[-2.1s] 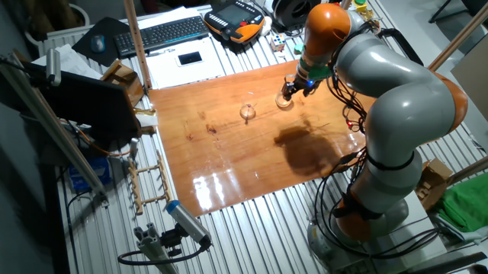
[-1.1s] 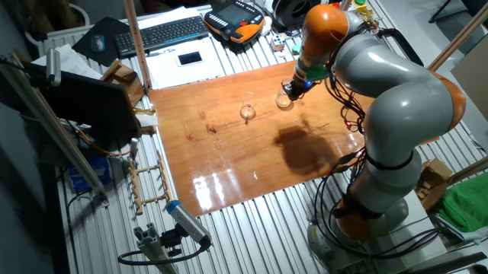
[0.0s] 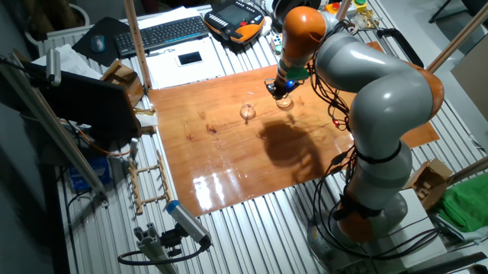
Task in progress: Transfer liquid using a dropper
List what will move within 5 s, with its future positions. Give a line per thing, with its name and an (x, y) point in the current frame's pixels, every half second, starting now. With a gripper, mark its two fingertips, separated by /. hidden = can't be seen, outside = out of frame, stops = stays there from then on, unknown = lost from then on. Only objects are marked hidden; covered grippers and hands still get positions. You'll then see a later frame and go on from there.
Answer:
clear plastic dropper: (276, 100) (271, 102) (269, 103) (265, 104) (263, 105) (262, 105) (261, 105) (260, 105) (257, 105) (254, 105) (251, 106)
gripper: (277, 97)/(277, 97) (273, 100)/(273, 100) (270, 101)/(270, 101) (264, 103)/(264, 103) (262, 104)/(262, 104) (262, 104)/(262, 104) (262, 104)/(262, 104) (259, 103)/(259, 103) (257, 103)/(257, 103) (254, 103)/(254, 103) (249, 103)/(253, 104)

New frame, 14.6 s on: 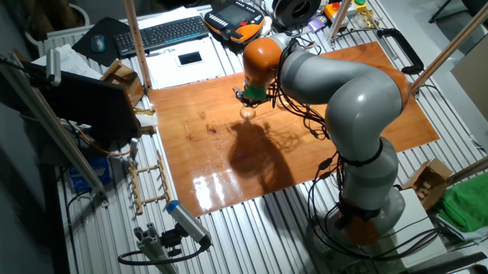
clear plastic dropper: (248, 108) (249, 107) (250, 104) (253, 102) (254, 101) (255, 101) (259, 98) (265, 93) (272, 89) (277, 87) (279, 86)
gripper: (248, 105)/(249, 105) (249, 103)/(249, 104) (251, 100)/(251, 100) (253, 98)/(254, 98) (254, 98)/(254, 98) (254, 98)/(254, 98) (254, 97)/(254, 97) (259, 91)/(260, 91) (269, 86)/(269, 86) (276, 83)/(277, 83) (278, 83)/(278, 84)

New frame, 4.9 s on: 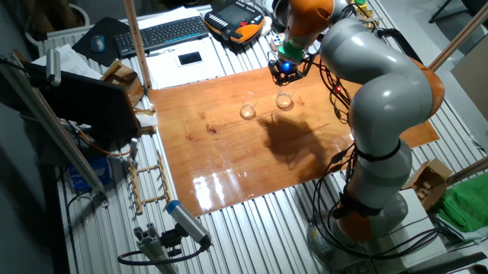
clear plastic dropper: (278, 87) (281, 85) (290, 82) (287, 84) (286, 86) (286, 88) (285, 91) stops
gripper: (277, 83)/(278, 84) (279, 82)/(279, 82) (288, 77)/(288, 77) (285, 80)/(285, 80) (284, 81)/(285, 81) (284, 84)/(284, 84) (283, 87)/(283, 87) stops

